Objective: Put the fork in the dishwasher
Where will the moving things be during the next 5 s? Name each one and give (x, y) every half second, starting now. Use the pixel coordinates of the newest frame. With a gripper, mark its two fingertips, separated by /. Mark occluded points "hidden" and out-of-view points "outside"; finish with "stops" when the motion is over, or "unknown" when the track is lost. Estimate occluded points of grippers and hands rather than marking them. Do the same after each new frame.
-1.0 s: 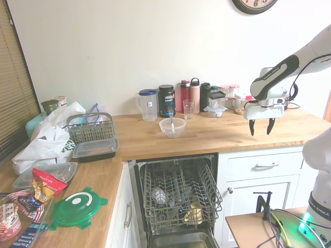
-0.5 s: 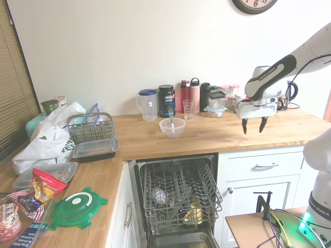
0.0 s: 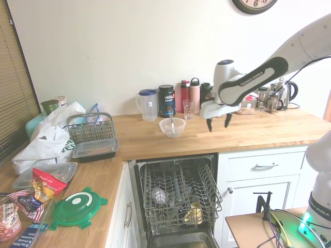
silver fork: (172, 125) (172, 125) (172, 125) (172, 125) (172, 124) (170, 121) (169, 119) (173, 129) (185, 152) (193, 172) (196, 182)
robot gripper: (210, 132)/(226, 128) (179, 126)/(192, 124) (166, 123)/(179, 123) (165, 125)/(177, 125) (166, 126)/(175, 126) (167, 123)/(173, 123) (167, 119)/(170, 119) (172, 128)/(174, 128) (183, 151)/(185, 150) (189, 169)/(192, 168) (190, 180)/(196, 176)

